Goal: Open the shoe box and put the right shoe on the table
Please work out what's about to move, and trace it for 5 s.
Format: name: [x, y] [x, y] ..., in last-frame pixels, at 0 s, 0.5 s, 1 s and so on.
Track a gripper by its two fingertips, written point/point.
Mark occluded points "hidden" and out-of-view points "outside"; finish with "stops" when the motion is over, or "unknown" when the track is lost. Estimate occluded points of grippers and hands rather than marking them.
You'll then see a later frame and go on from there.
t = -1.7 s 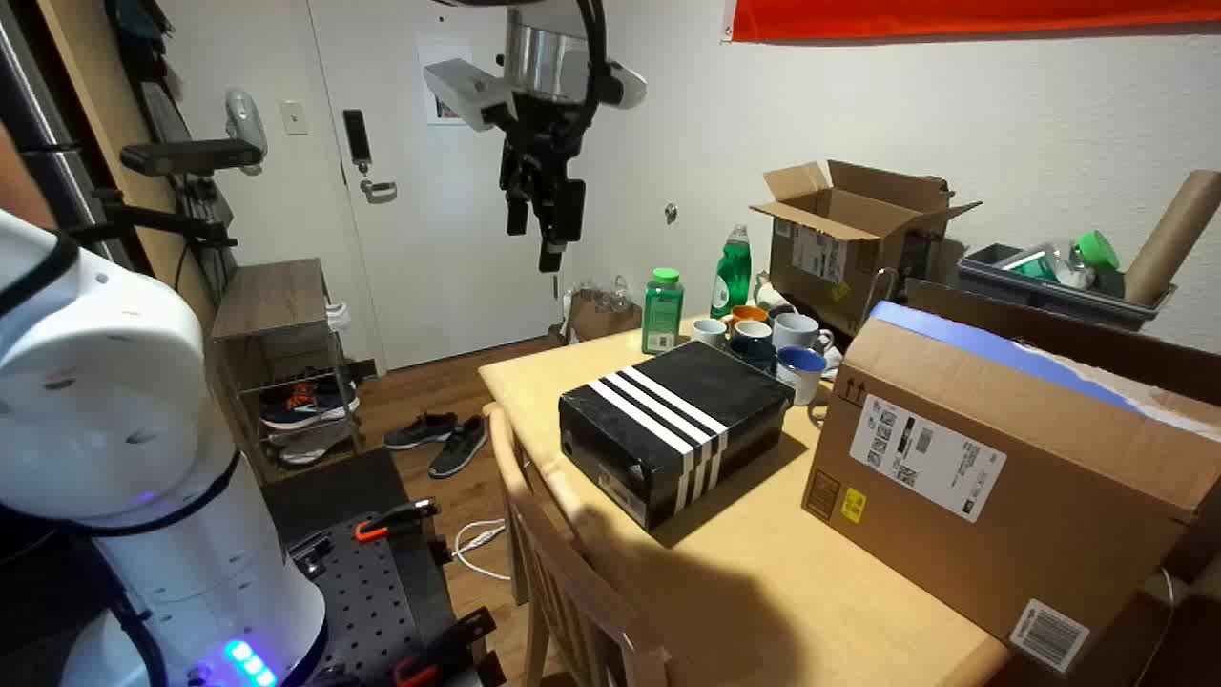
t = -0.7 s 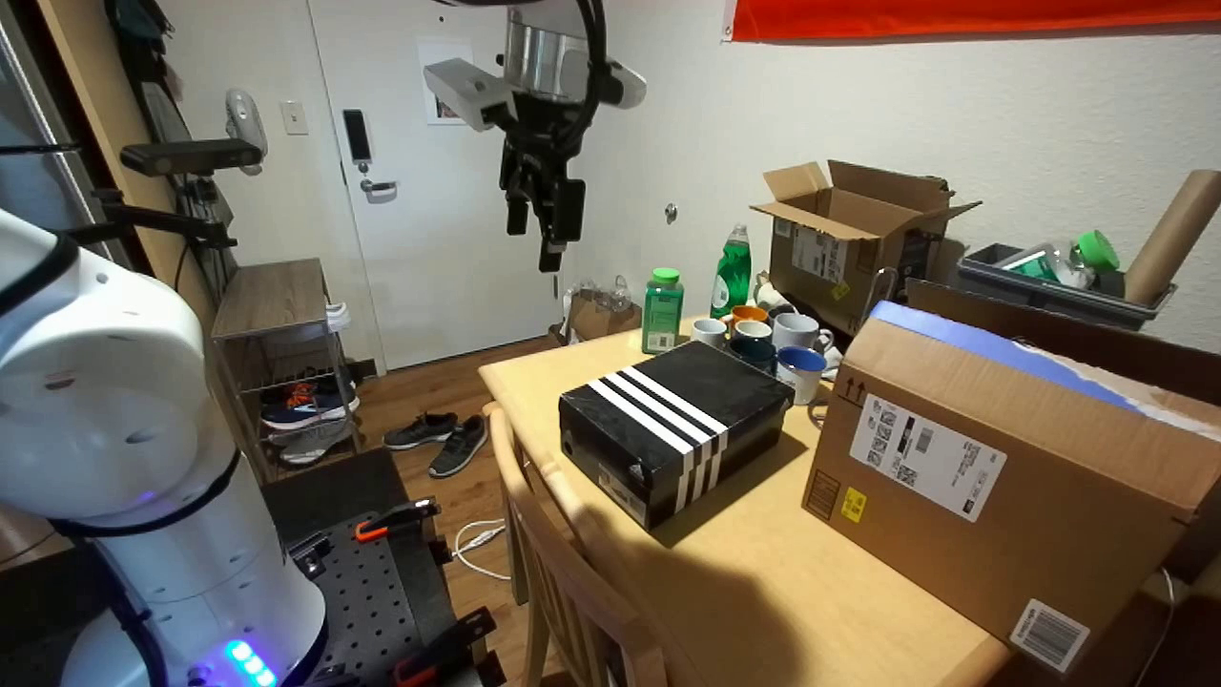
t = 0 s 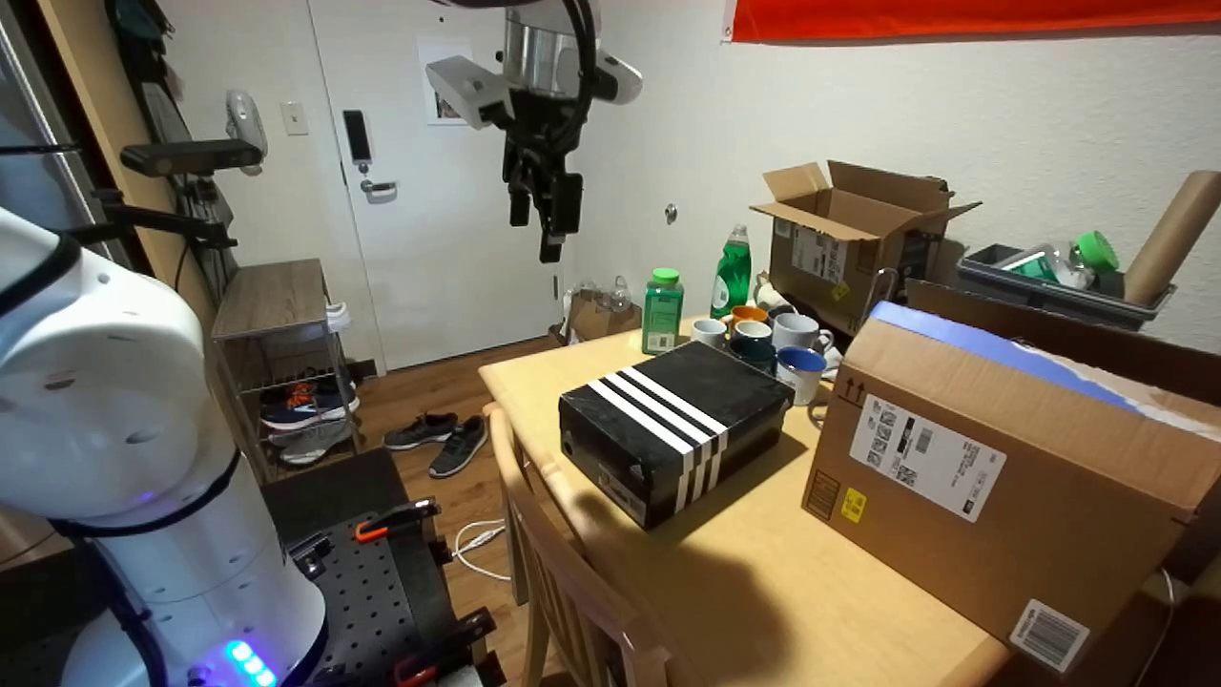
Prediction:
gripper: [552, 259]/[522, 226] [586, 290]/[566, 257] [670, 374]/[651, 329] [733, 424]/[702, 376] [757, 447]/[719, 399] [760, 454]/[716, 409] [751, 462]/[706, 416] [731, 461]/[690, 415] [728, 468]/[688, 421] stops

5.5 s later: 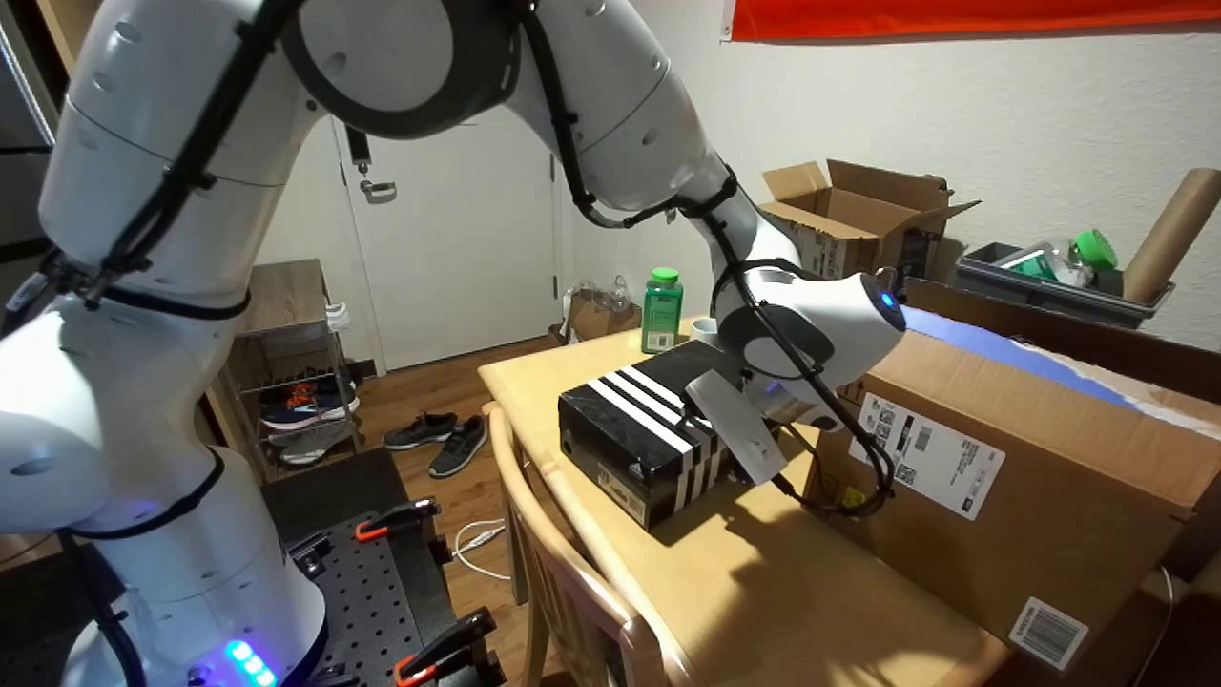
gripper: [719, 479]/[682, 430] [696, 467]/[663, 419] [697, 470]/[664, 422] [702, 471]/[668, 423] [701, 466]/[666, 419] [694, 468]/[659, 421] [696, 460]/[660, 414] [693, 455]/[656, 411] [689, 443]/[650, 399] [677, 426]/[634, 386] [682, 390]/[637, 354]

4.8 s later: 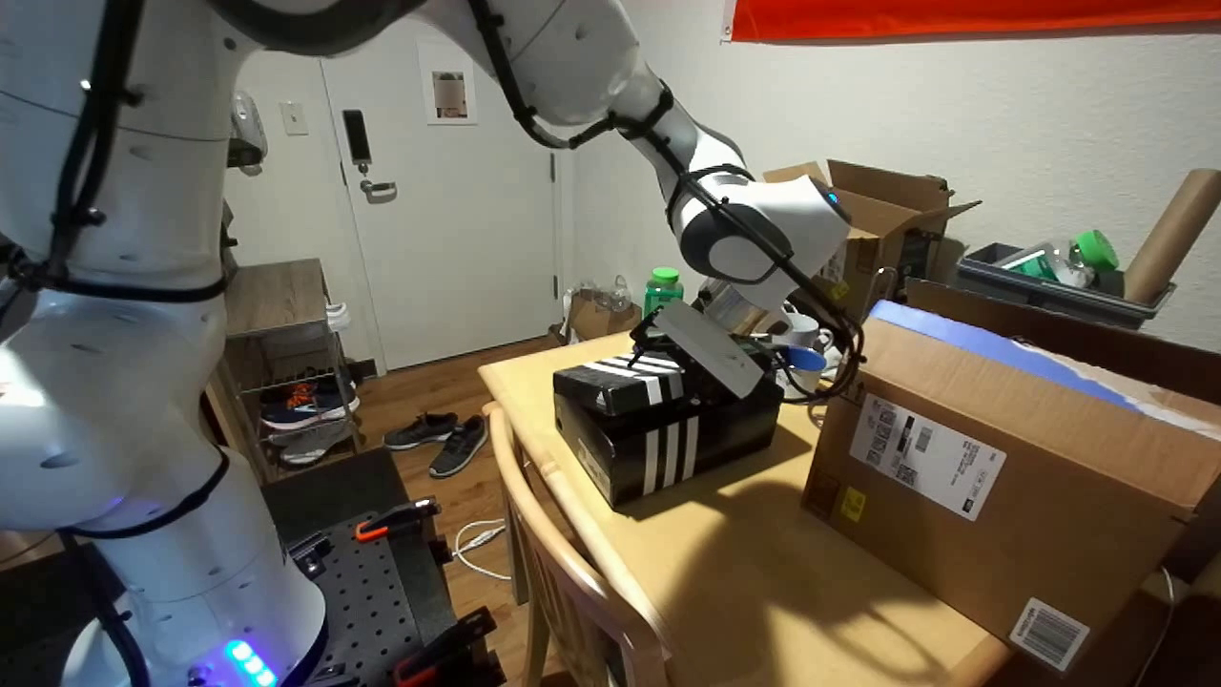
black shoe box with white stripes: [666, 420] [664, 406] [662, 391] [660, 377] [655, 368] [653, 366] [651, 367] [647, 370] stops
gripper: [679, 405]/[634, 368] [676, 372]/[641, 346] [675, 335]/[627, 306] [656, 289]/[609, 267] [619, 239]/[575, 227] [604, 219]/[561, 211] [617, 199]/[575, 191] [640, 207]/[601, 190] [656, 251]/[624, 225] [661, 309]/[635, 279] [658, 358]/[638, 326]

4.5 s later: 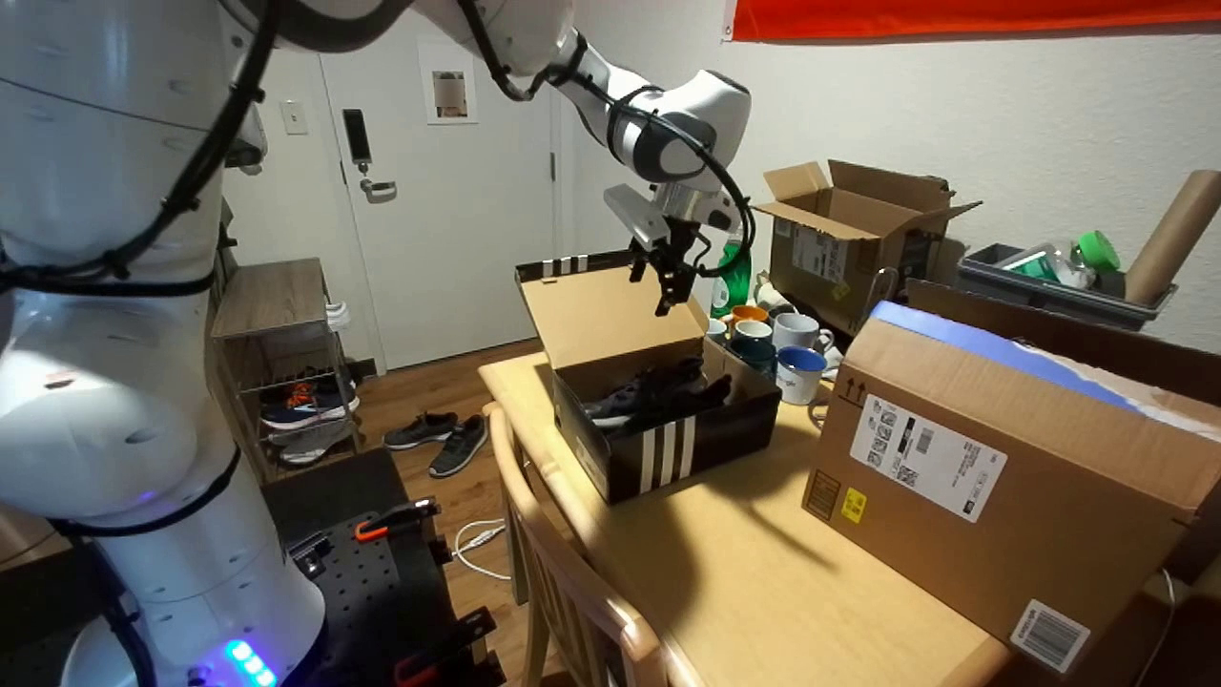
dark sneaker with grey sole: [653, 399] [653, 399] [653, 399] [653, 399] [653, 399] [653, 399] [653, 399] [653, 396] [654, 393] [655, 382] [656, 367]
gripper: [661, 313]/[636, 283] [658, 360]/[638, 328] [672, 372]/[655, 340] [708, 358]/[690, 326] [707, 369]/[688, 337] [709, 373]/[690, 341] [701, 387]/[682, 356] [693, 390]/[685, 376] [698, 388]/[694, 382] [707, 375]/[703, 370] [712, 359]/[707, 354]

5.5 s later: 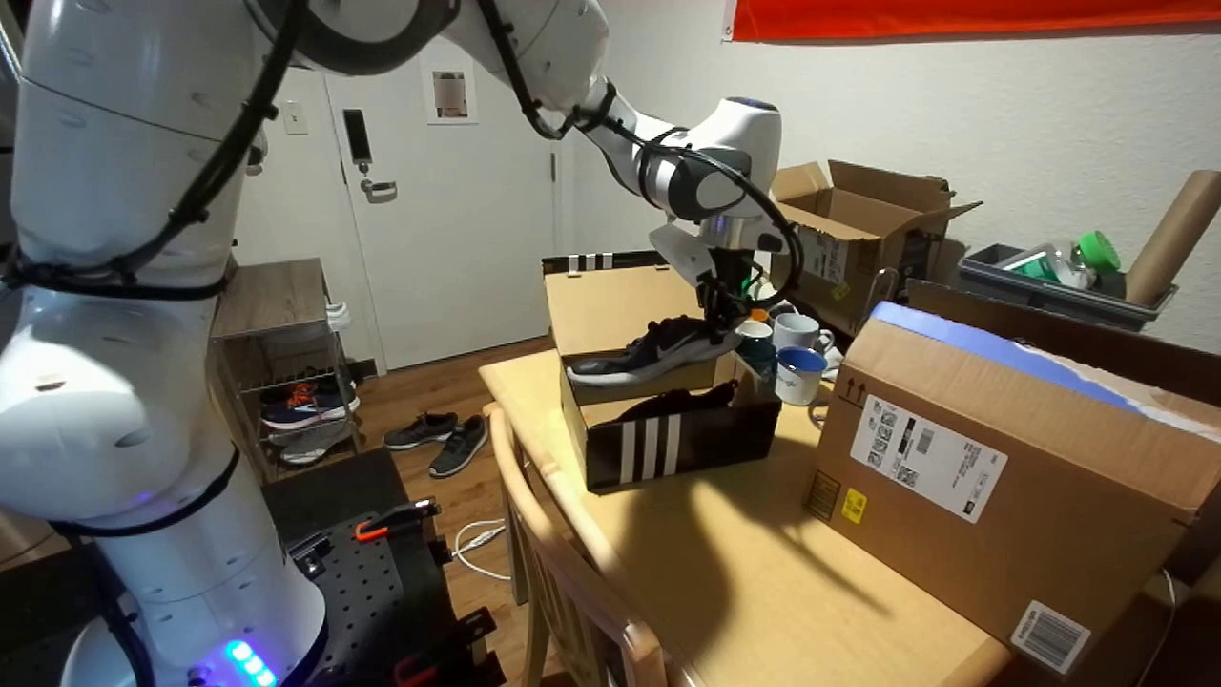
dark sneaker with grey sole: [656, 353] [642, 386] [622, 422] [643, 461] [660, 474] [679, 481] [698, 495] [701, 512] [714, 524] [721, 532] [721, 534]
gripper: [717, 342]/[712, 337] [704, 381]/[700, 375] [691, 437]/[690, 428] [707, 485]/[709, 474] [722, 504]/[725, 492] [729, 507]/[732, 495] [786, 530]/[790, 517] [758, 544]/[763, 533] [769, 572]/[774, 561] [775, 589]/[788, 563] [783, 609]/[811, 549]

